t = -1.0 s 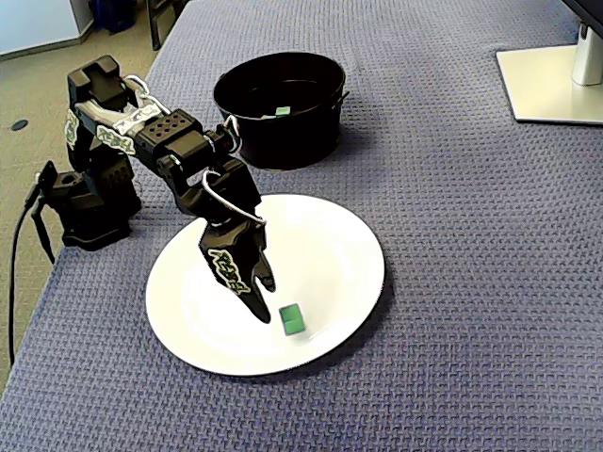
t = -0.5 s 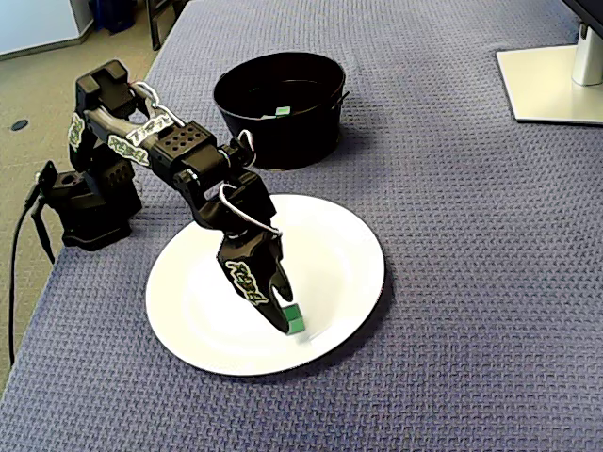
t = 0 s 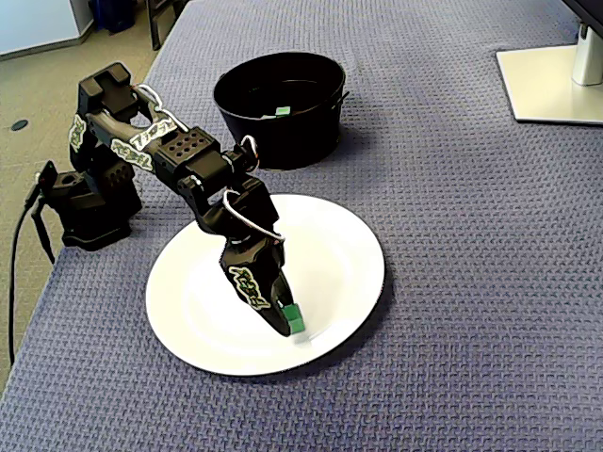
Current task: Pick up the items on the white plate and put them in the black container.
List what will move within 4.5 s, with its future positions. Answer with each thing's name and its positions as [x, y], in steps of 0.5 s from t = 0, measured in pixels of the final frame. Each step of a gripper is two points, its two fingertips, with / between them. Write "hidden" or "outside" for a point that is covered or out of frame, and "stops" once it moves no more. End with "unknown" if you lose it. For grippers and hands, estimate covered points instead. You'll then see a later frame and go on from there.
small green cube: [292, 319] [299, 328] [308, 239] [311, 157] [289, 100] [271, 54] hidden hidden hidden hidden
gripper: [294, 339]/[299, 327] [295, 339]/[296, 336] [289, 324]/[290, 321] [289, 89]/[292, 86] outside [264, 86]/[265, 83] [244, 72]/[251, 48] [202, 72]/[202, 71] [209, 202]/[209, 201] [188, 211]/[190, 208]

